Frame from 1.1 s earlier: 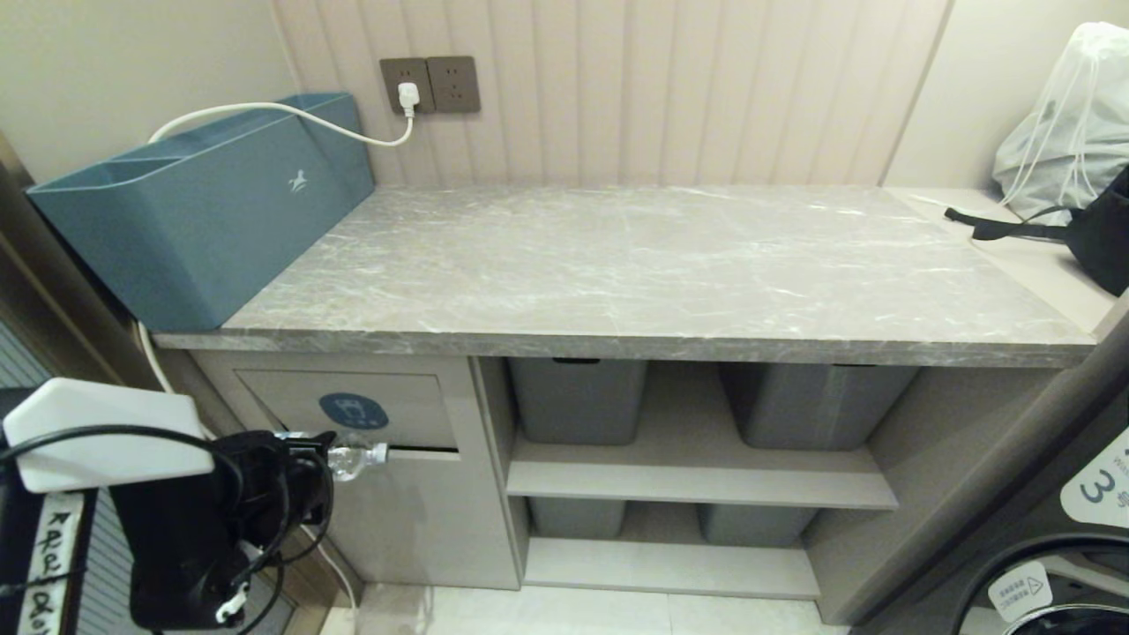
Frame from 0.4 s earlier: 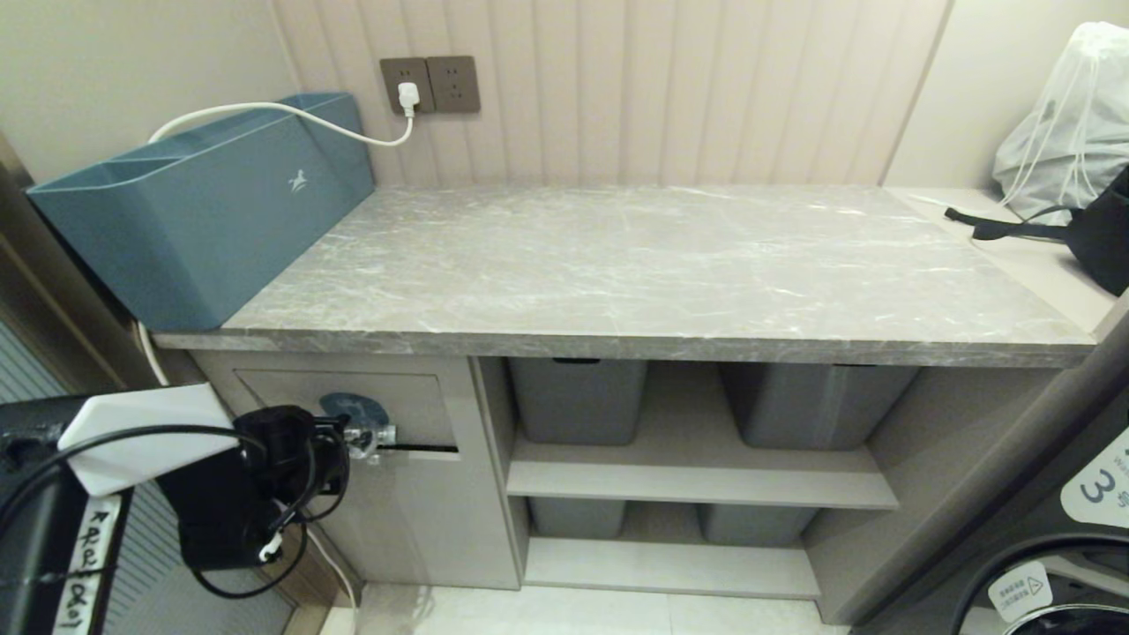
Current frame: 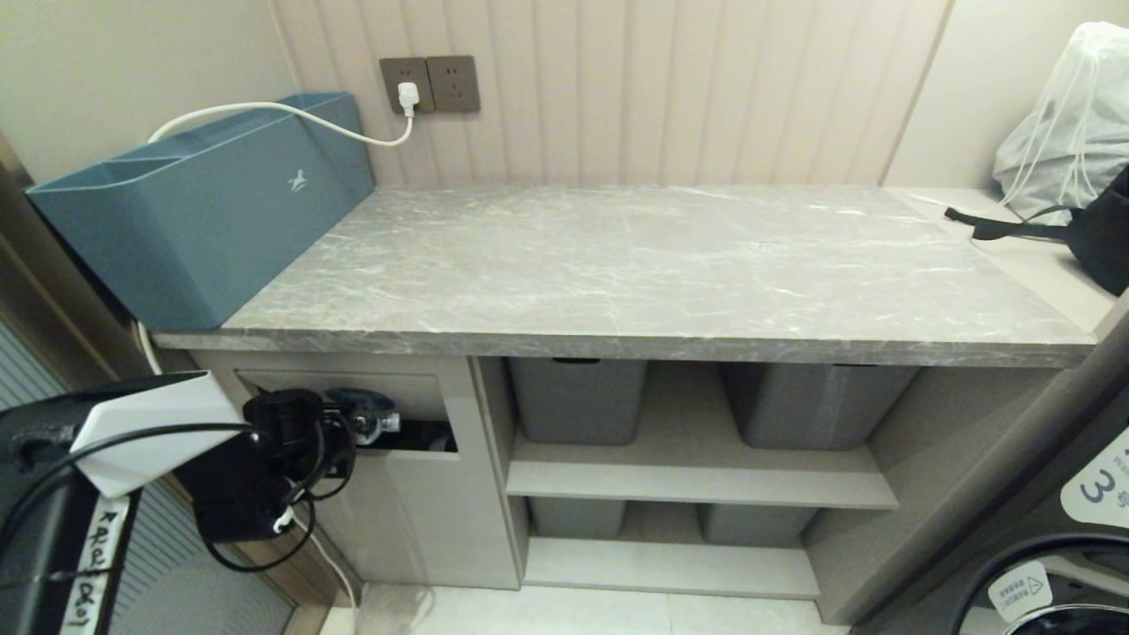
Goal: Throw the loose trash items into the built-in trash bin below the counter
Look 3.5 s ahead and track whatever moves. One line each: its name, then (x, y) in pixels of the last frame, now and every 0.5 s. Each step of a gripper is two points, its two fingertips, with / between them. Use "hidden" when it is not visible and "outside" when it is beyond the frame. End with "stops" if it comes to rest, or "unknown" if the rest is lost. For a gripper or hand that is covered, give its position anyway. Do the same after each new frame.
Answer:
clear plastic bottle: (348, 427) (352, 427) (393, 428) hidden hidden hidden hidden hidden
robot's left gripper: (368, 429)/(369, 401) (372, 434)/(373, 393) (374, 431)/(376, 381) (367, 455)/(367, 401) (324, 421)/(324, 418) (253, 444)/(256, 442) (175, 560)/(179, 561) outside

